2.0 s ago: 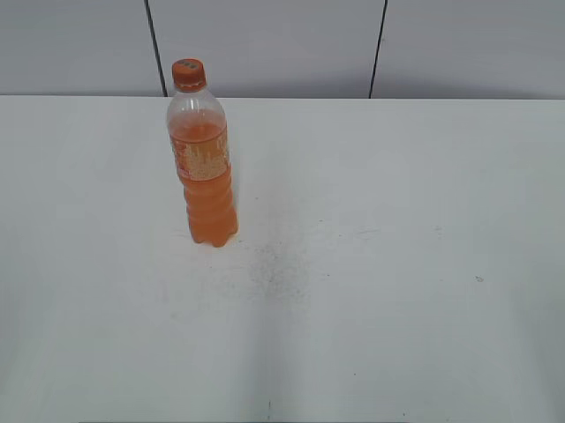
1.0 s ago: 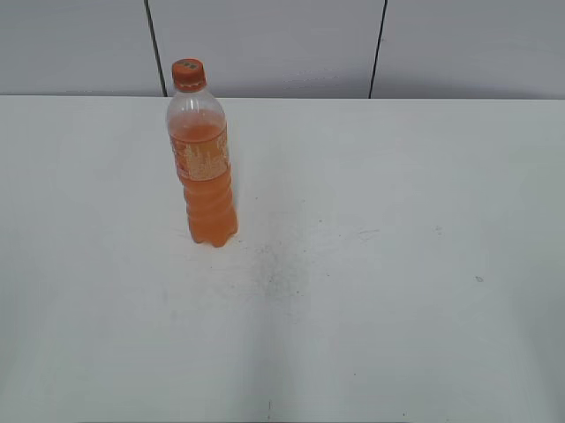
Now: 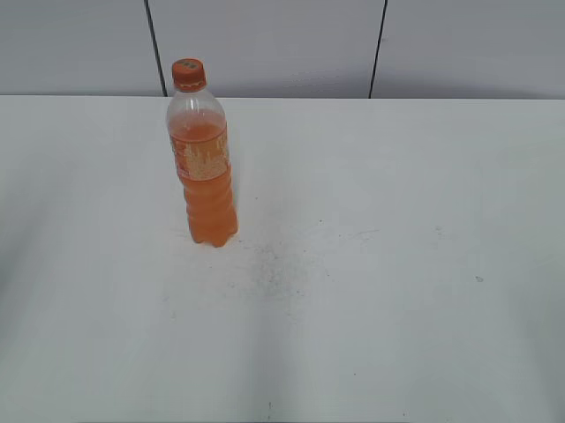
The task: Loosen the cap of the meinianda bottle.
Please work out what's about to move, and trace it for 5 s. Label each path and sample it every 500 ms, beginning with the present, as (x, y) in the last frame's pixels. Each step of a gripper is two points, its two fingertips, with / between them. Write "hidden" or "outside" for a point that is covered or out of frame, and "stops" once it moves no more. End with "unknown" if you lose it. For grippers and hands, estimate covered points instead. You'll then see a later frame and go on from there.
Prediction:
orange soda bottle: (203, 163) (203, 163) (203, 163) (203, 163) (203, 163) (203, 163) (203, 162) (203, 165) (203, 168) (203, 172) (251, 176)
orange bottle cap: (188, 72) (188, 72) (188, 72) (188, 72) (188, 72) (188, 71) (187, 71) (187, 73) (187, 77) (188, 80) (243, 83)
robot's left gripper: outside outside outside (44, 113)/(52, 126) (151, 177)/(153, 202) (208, 170)/(209, 200) (218, 170)/(222, 197) (220, 179)/(221, 201) (220, 183)/(221, 205) (221, 186)/(220, 208) (268, 189)/(270, 211)

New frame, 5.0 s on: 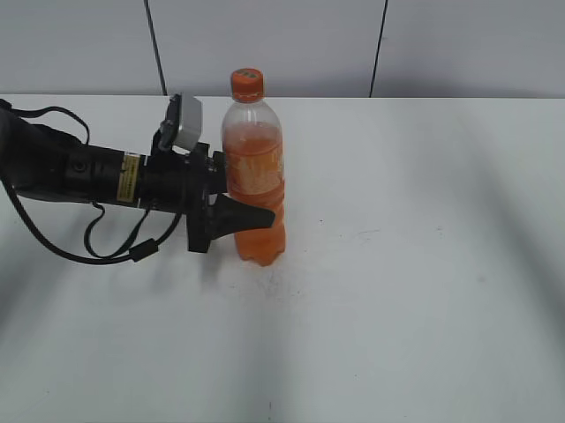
orange soda bottle: (255, 176) (306, 188) stops
orange bottle cap: (247, 83) (312, 96) stops
robot's left gripper: (274, 191)/(276, 213) (314, 203)/(319, 228) stops
robot's right gripper: outside (354, 29)/(382, 23) (313, 61)/(351, 56) (297, 87)/(336, 80) (296, 100)/(327, 95) (312, 101)/(326, 86) (324, 102)/(320, 80) (312, 96)/(312, 57) (295, 60)/(342, 57) (296, 80)/(337, 76) (299, 98)/(325, 96)

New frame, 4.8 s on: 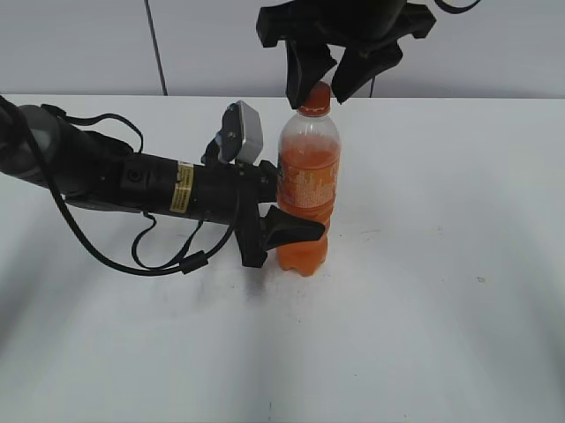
robot's right gripper: (297, 98)/(332, 94) (303, 104)/(318, 91) (316, 110)/(309, 87) (293, 85)/(301, 43) (302, 61)/(351, 59) (289, 97)/(329, 95) (302, 104)/(316, 89) (312, 110)/(308, 88) (305, 79)/(321, 43) (289, 79)/(335, 77) (299, 97)/(323, 94)

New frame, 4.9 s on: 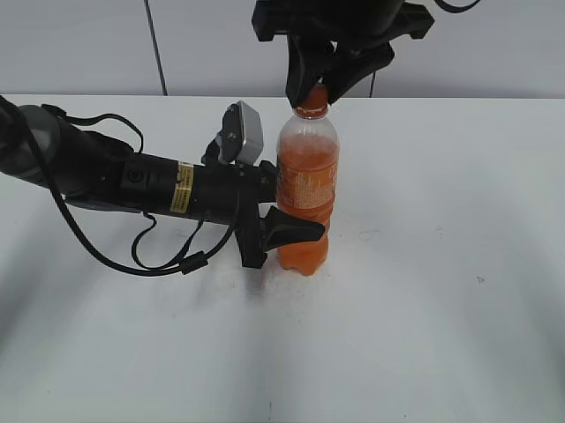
orange bottle cap: (311, 95) (311, 95) (311, 95) (311, 95) (311, 95) (311, 95) (310, 95) (310, 90) (338, 67) (427, 16) (510, 100)
robot's right gripper: (299, 96)/(323, 94) (313, 106)/(312, 85) (312, 107)/(304, 85) (311, 98)/(308, 52) (293, 49)/(341, 51) (292, 92)/(335, 91) (300, 99)/(322, 93) (315, 105)/(308, 83) (321, 62)/(323, 40) (425, 18)/(449, 12) (487, 126)/(510, 124)

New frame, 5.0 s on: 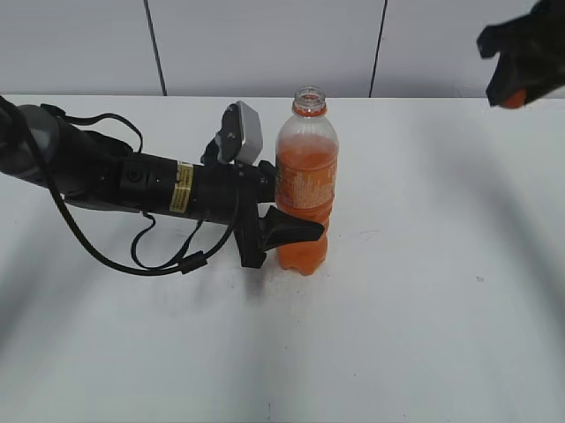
orange bottle cap: (512, 96) (493, 145) (474, 193) (457, 232) (452, 232) stops
robot's left gripper: (314, 203)/(320, 227) (315, 203)/(320, 227) (315, 203)/(320, 227) (315, 203)/(320, 227) (309, 198)/(317, 236) (236, 200)/(233, 231) (83, 80)/(106, 100) (9, 142)/(40, 155) outside outside outside
robot's right gripper: (491, 112)/(514, 111) (465, 208)/(487, 208) (452, 236)/(472, 236) (445, 238)/(470, 238) (441, 236)/(487, 234) (466, 164)/(515, 157) (491, 63)/(541, 41) outside outside outside outside

